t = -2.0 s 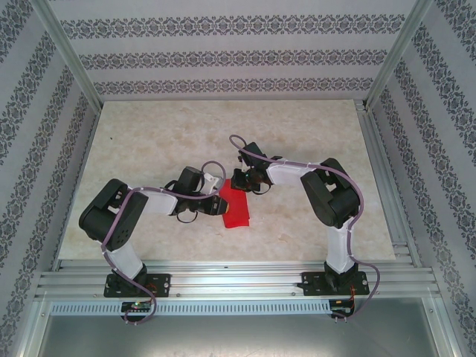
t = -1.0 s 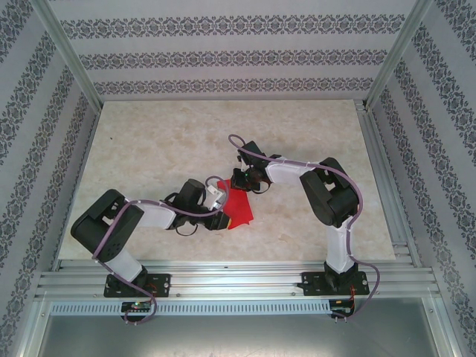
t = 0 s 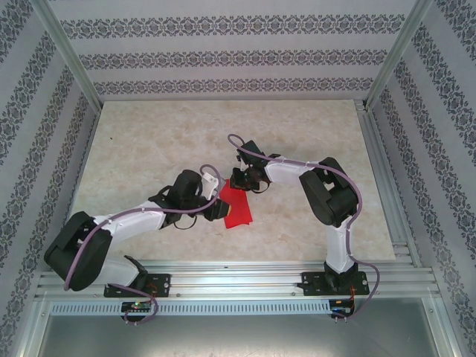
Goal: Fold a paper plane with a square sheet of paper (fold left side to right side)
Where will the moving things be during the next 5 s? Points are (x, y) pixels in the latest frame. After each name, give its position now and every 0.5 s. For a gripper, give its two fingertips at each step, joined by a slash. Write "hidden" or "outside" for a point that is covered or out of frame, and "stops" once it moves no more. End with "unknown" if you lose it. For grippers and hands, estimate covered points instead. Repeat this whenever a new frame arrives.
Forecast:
robot's left gripper: (228, 208)/(230, 210) (224, 192)/(225, 192) (228, 185)/(229, 185) stops
robot's right gripper: (232, 187)/(234, 188) (232, 188)/(234, 188) (232, 187)/(234, 187) (230, 196)/(231, 197) (217, 209)/(218, 209) (218, 211)/(219, 211) (218, 212)/(219, 212) (217, 212)/(219, 211) (211, 209)/(213, 209) (214, 212)/(215, 212) (213, 217)/(214, 217)

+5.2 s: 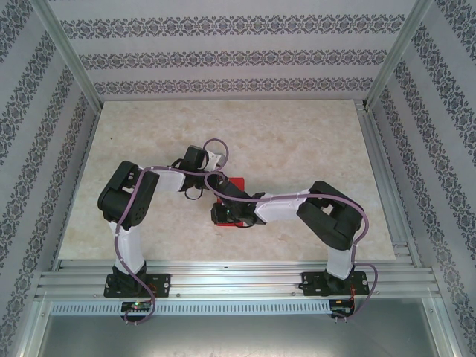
robot's left gripper: (228, 184)/(228, 184) (228, 185)/(229, 186) (228, 185)/(230, 185) (220, 159)/(226, 161) (205, 201)/(214, 207) (204, 210)/(213, 214) stops
robot's right gripper: (213, 218)/(215, 218) (213, 226)/(215, 226) (217, 238)/(220, 237) (245, 199)/(251, 199) (246, 190)/(254, 192) (235, 173)/(244, 176) (235, 177)/(244, 180) (236, 178)/(242, 180) (234, 185)/(242, 188) (232, 179)/(242, 180) (234, 186)/(242, 188)

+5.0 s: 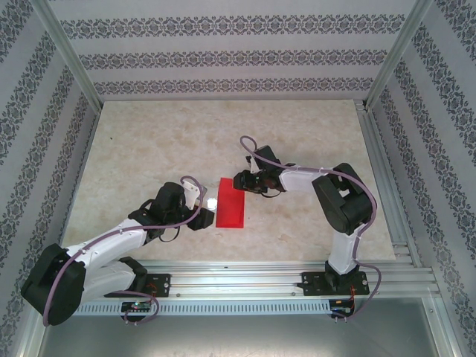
robot's left gripper: (205, 211)/(214, 216) (206, 208)/(215, 214) (206, 208)/(215, 214) (213, 212)/(223, 221) (222, 216)/(233, 228) (226, 215)/(234, 225) (231, 220)/(232, 221) (231, 221)/(233, 223) (228, 219)/(228, 220) (227, 222)/(230, 226) (217, 211)/(227, 223)
robot's right gripper: (234, 186)/(242, 188) (233, 186)/(242, 188) (233, 183)/(241, 185) (236, 184)/(237, 185) (237, 183)/(237, 184) (238, 184)/(238, 184) (237, 184)/(240, 185) (244, 179)/(255, 182) (246, 194)/(257, 196) (234, 196)/(245, 201) (232, 199)/(245, 205)

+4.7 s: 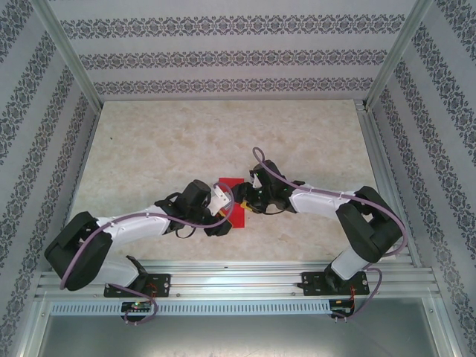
robot's left gripper: (226, 220)/(231, 226) (212, 211)/(224, 224) (211, 213)/(223, 225) (211, 214)/(223, 226) (211, 215)/(223, 227) (212, 215)/(223, 227) (213, 215)/(224, 227) (213, 215)/(224, 227) (213, 215)/(224, 227) (218, 216)/(229, 229) (223, 218)/(234, 232)
robot's right gripper: (229, 199)/(241, 206) (232, 198)/(245, 203) (230, 199)/(243, 204) (231, 201)/(240, 205) (229, 212)/(236, 215) (233, 212)/(235, 213) stops

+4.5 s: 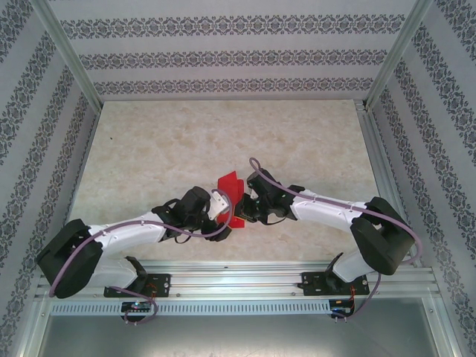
robot's left gripper: (219, 216)/(229, 230) (224, 218)/(234, 232) (226, 217)/(231, 223) (226, 217)/(231, 223) (222, 217)/(229, 225) (222, 214)/(232, 228) (227, 207)/(236, 219) (228, 213)/(231, 217) (223, 210)/(226, 213) (224, 212)/(225, 213) (226, 205)/(226, 206)
robot's right gripper: (235, 216)/(236, 217) (234, 215)/(237, 216) (232, 213)/(236, 215) (242, 206)/(248, 209) (238, 215)/(242, 217) (235, 213)/(239, 215) (233, 211)/(236, 213) (237, 214)/(241, 216) (238, 216)/(240, 217) (237, 222)/(237, 223) (238, 226)/(238, 226)

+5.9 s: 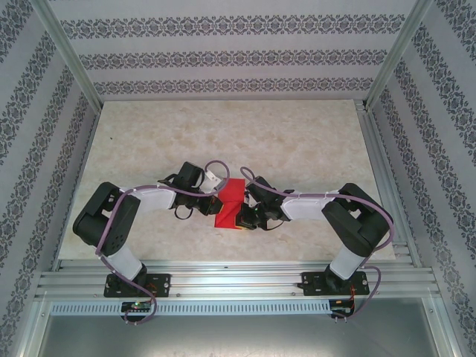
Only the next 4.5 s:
robot's left gripper: (222, 208)/(222, 208) (223, 206)/(224, 206) (223, 206)/(224, 207) (223, 208)/(224, 208) (223, 208)/(224, 208) (224, 208)/(225, 208) (224, 207)/(225, 208) (224, 207)/(226, 209) (223, 195)/(226, 197) (224, 214)/(225, 215)
robot's right gripper: (236, 226)/(236, 226) (236, 227)/(237, 227) (237, 227)/(237, 227) (237, 226)/(237, 226) (235, 209)/(235, 209) (228, 205)/(228, 205) (229, 209)/(230, 209) stops

